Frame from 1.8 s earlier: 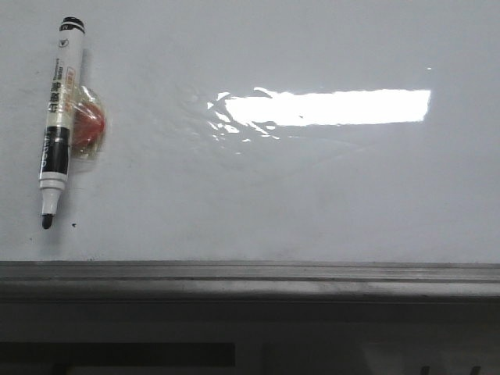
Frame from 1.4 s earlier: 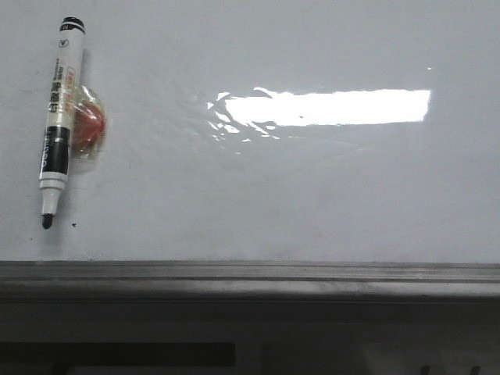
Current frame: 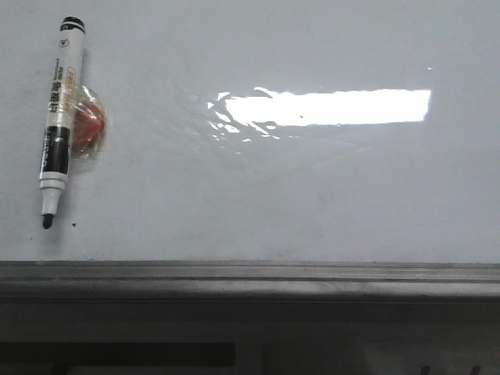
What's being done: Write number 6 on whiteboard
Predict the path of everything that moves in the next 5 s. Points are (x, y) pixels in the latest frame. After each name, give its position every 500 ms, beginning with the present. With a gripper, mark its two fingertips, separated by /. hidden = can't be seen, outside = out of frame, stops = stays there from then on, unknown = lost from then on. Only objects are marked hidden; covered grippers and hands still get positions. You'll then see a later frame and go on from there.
whiteboard marker with taped red magnet: (64, 122) (64, 122) (64, 122) (64, 122) (64, 122) (64, 122) (64, 122) (69, 120) (73, 119) (93, 117) (129, 95)
left gripper: outside outside outside outside outside outside (82, 155)/(43, 148) (83, 160)/(50, 150) (84, 164)/(54, 152) (91, 183)/(64, 162) (116, 165)/(91, 129)

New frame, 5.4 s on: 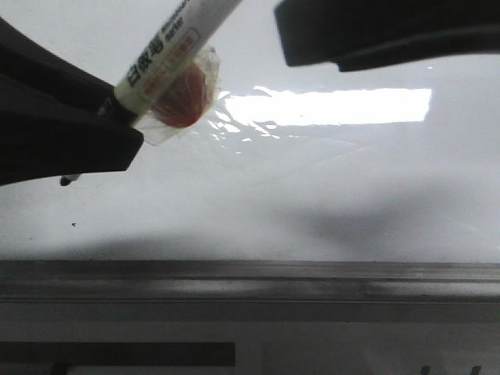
whiteboard marker with taped red magnet: (158, 77) (158, 77) (163, 78) (169, 80) (179, 108) (182, 141) (172, 99) (164, 90) (154, 95) (119, 100) (79, 105)
left gripper: (135, 150)/(112, 102) (134, 151)/(112, 103) (105, 124)/(81, 66) (73, 94)/(47, 27) outside outside outside (77, 94)/(47, 33) (155, 143)/(114, 82) (142, 154)/(100, 107) (100, 153)/(61, 124)
right gripper: (286, 43)/(342, 56) (163, 34)/(245, 51) (171, 25)/(236, 43) (191, 17)/(234, 35) (193, 50)/(232, 66) (187, 84)/(224, 98) (184, 36)/(223, 50) (178, 20)/(220, 34) (163, 22)/(210, 38) (179, 23)/(234, 41) (203, 25)/(268, 43)

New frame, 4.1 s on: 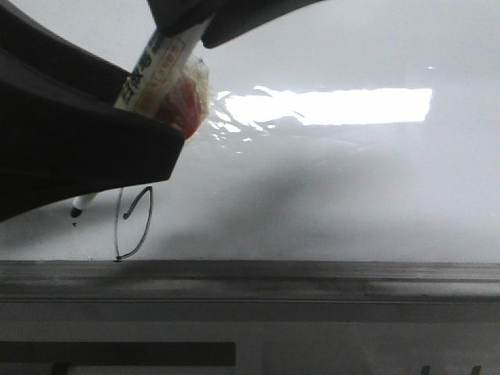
whiteboard marker with taped red magnet: (152, 95) (111, 101) (71, 106) (30, 112) (45, 141) stops
left gripper: (175, 155)/(131, 94) (134, 154)/(92, 110) (92, 152)/(53, 127) (51, 151)/(14, 144) (73, 178)/(19, 132) (61, 140)/(4, 76) (33, 84)/(0, 66) outside outside outside outside
right gripper: (160, 22)/(207, 39) (184, 24)/(241, 41) (208, 26)/(275, 43) (232, 27)/(309, 45) (235, 33)/(310, 50) (252, 33)/(304, 45) (277, 30)/(295, 35) outside outside outside outside

